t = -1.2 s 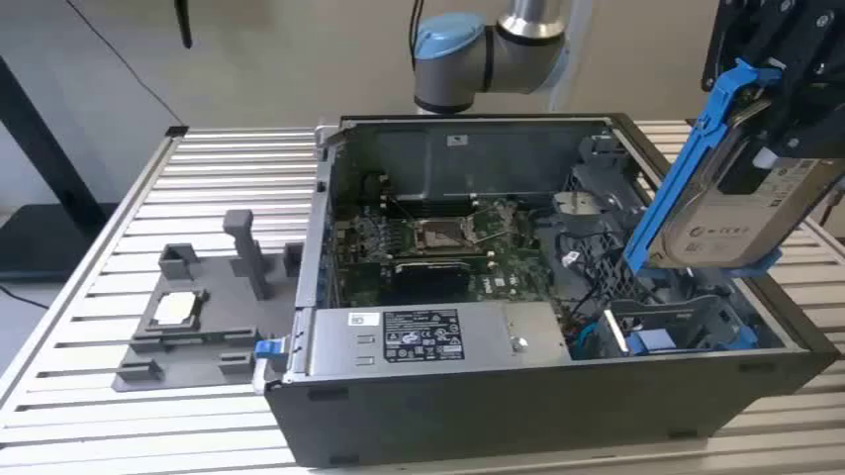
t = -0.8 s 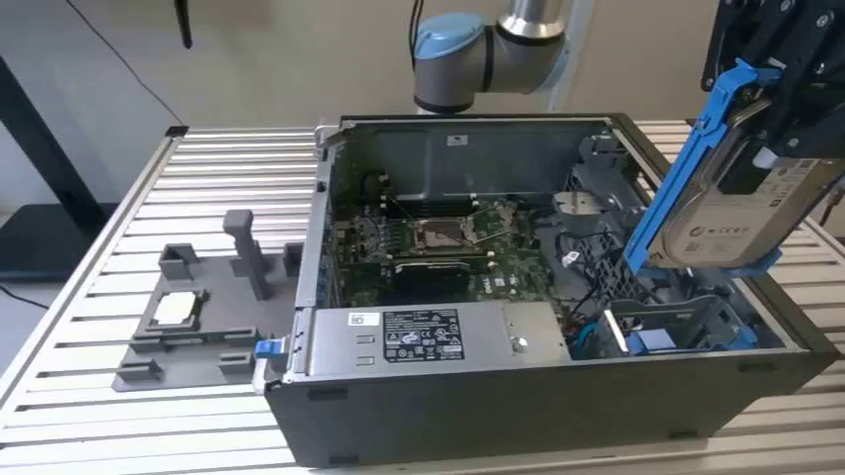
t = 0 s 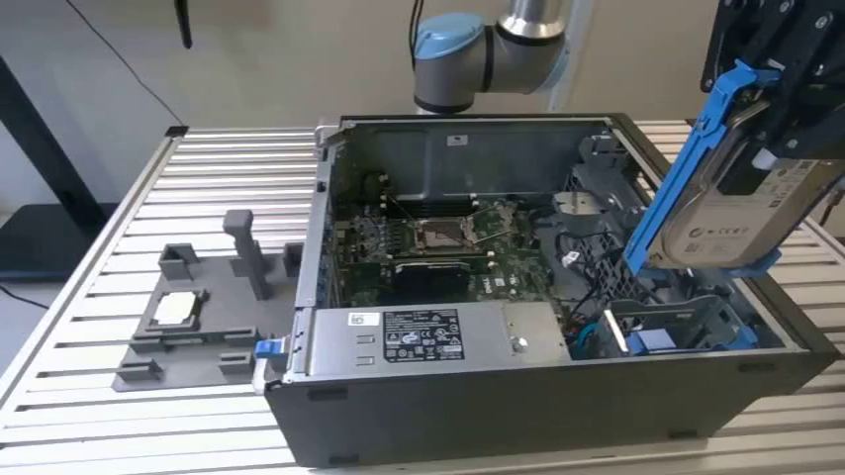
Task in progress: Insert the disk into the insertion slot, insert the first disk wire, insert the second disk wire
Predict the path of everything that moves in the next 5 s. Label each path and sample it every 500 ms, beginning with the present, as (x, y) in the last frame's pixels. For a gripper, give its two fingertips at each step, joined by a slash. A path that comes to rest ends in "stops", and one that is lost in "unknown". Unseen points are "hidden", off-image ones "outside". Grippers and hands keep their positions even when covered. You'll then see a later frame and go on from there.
hard disk in blue caddy: (749, 183) (747, 190) (746, 197) (745, 204) (743, 211) (742, 219) (740, 227) (738, 234) (735, 240) (733, 247) (729, 253)
gripper: (711, 171)/(731, 191) (709, 176)/(728, 197) (707, 183)/(727, 203) (706, 191)/(725, 212) (706, 199)/(725, 220) (707, 206)/(726, 227) (706, 214)/(724, 235) (702, 222)/(720, 243) (700, 228)/(717, 249) (696, 232)/(714, 253) (693, 238)/(710, 259)

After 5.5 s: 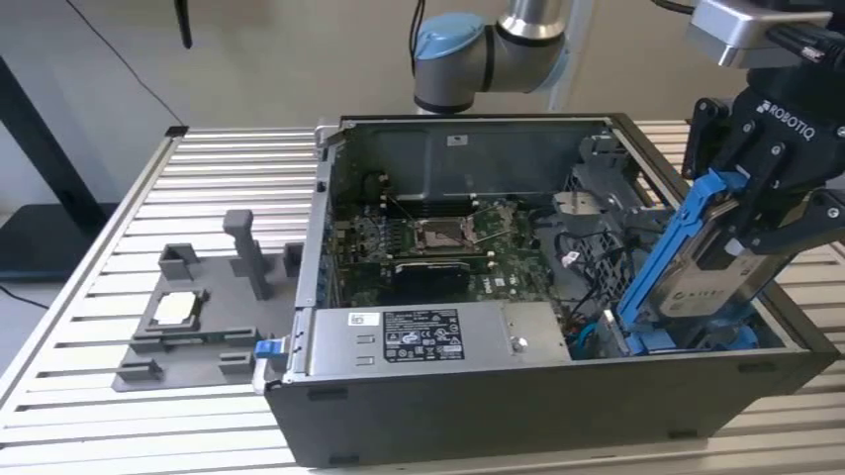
hard disk in blue caddy: (726, 259) (724, 262) (722, 266) (720, 270) (717, 274) (712, 282) (707, 289) (703, 294) (698, 302) (692, 310) (685, 320)
gripper: (690, 243)/(707, 264) (686, 247)/(703, 268) (684, 249)/(700, 270) (681, 251)/(697, 272) (678, 257)/(694, 278) (675, 264)/(690, 285) (670, 271)/(684, 292) (664, 277)/(678, 298) (657, 281)/(671, 301) stops

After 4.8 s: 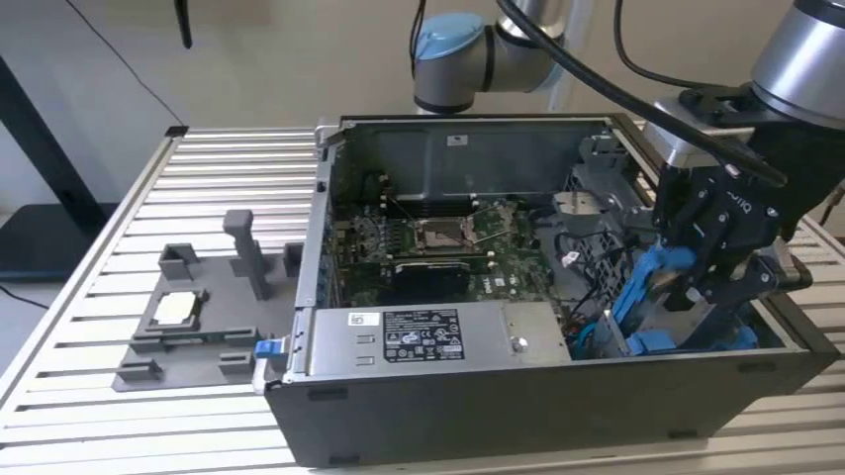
hard disk in blue caddy: (689, 315) (678, 328) (666, 341) (655, 354) stops
gripper: (656, 279)/(672, 304) (654, 274)/(676, 307) (658, 267)/(681, 301) (669, 251)/(693, 284) (679, 244)/(704, 277) (687, 234)/(713, 265) (689, 223)/(714, 252) (687, 224)/(712, 252) (684, 227)/(710, 255) stops

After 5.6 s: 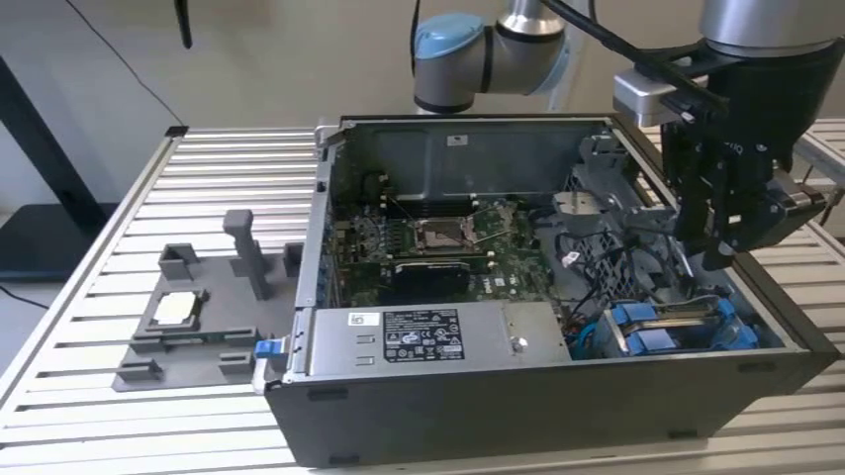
black disk cable with connector: (664, 240) (667, 243) (667, 243) (667, 242) (667, 242) (666, 246) (666, 250) (666, 253) (668, 256) stops
gripper: (684, 239)/(711, 266) (688, 244)/(706, 262) (689, 245)/(704, 260) (692, 248)/(700, 256) (692, 249)/(699, 255) (690, 253)/(697, 259) (688, 259)/(695, 266) (693, 267)/(699, 274) (700, 273)/(707, 281) (705, 276)/(713, 284) (707, 278)/(714, 285)

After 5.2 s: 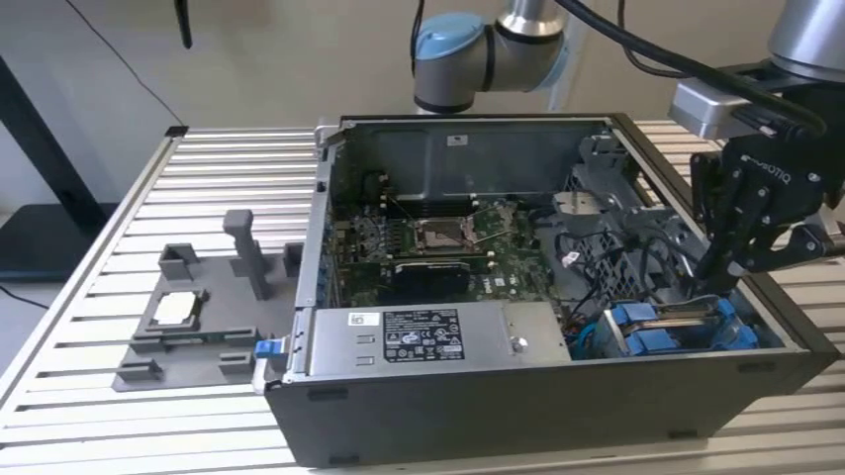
gripper: (707, 278)/(714, 286) (707, 278)/(714, 286) (702, 275)/(709, 282) (696, 271)/(702, 278) (692, 274)/(698, 282) (691, 279)/(697, 287) (691, 284)/(697, 292) (694, 290)/(700, 298) stops

